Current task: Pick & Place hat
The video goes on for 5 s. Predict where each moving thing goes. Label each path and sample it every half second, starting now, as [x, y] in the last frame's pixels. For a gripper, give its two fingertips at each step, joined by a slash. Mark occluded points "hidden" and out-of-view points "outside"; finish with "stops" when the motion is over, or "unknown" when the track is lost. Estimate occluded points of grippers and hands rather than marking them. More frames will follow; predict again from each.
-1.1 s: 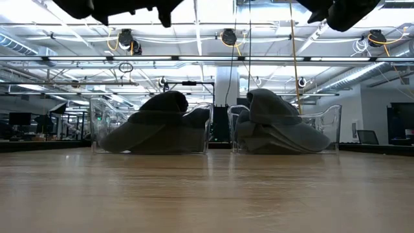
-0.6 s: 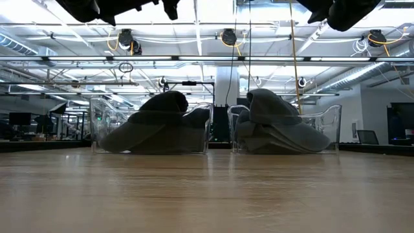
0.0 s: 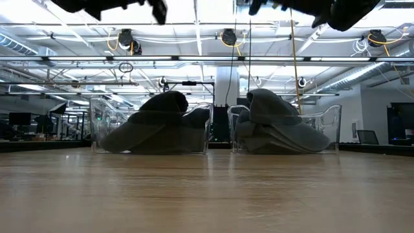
dark baseball cap: hidden [168, 34] [161, 24] [160, 29] [160, 31] [162, 36] [181, 41] [156, 63] [147, 91] [151, 89] [153, 88]
robot's left gripper: outside [139, 35]/[139, 35] [115, 11]/[114, 9] [118, 21]/[118, 20] [120, 22]/[119, 21] [124, 29]/[123, 26] [133, 16]/[135, 7] [130, 16]/[135, 10] [131, 20]/[135, 15] [131, 22]/[136, 16] [136, 29]/[141, 25]
robot's right gripper: outside [213, 33]/[219, 39] outside/[212, 15] outside/[200, 6] outside outside [176, 3]/[176, 3] [151, 23]/[151, 23] [155, 71]/[155, 71] [151, 37]/[161, 48] [155, 28]/[169, 43]

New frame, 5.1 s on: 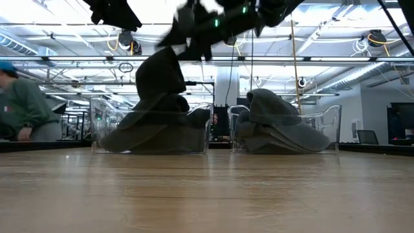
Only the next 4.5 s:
dark baseball cap: [153, 88] [153, 91] [153, 93] [152, 111] stops
robot's left gripper: [137, 30]/[142, 26] [137, 31]/[141, 27] [144, 78]/[145, 78] [150, 131]/[150, 131] [143, 42]/[143, 39] [98, 35]/[93, 31] [87, 47]/[81, 43] [87, 45]/[81, 40] [88, 44]/[82, 40] [88, 41]/[82, 37]
robot's right gripper: [157, 40]/[172, 53] [172, 56]/[185, 72] [202, 6]/[210, 28] [207, 16]/[215, 37] outside/[239, 14] [309, 35]/[298, 54] [330, 32]/[311, 53] [332, 38]/[313, 58] stops

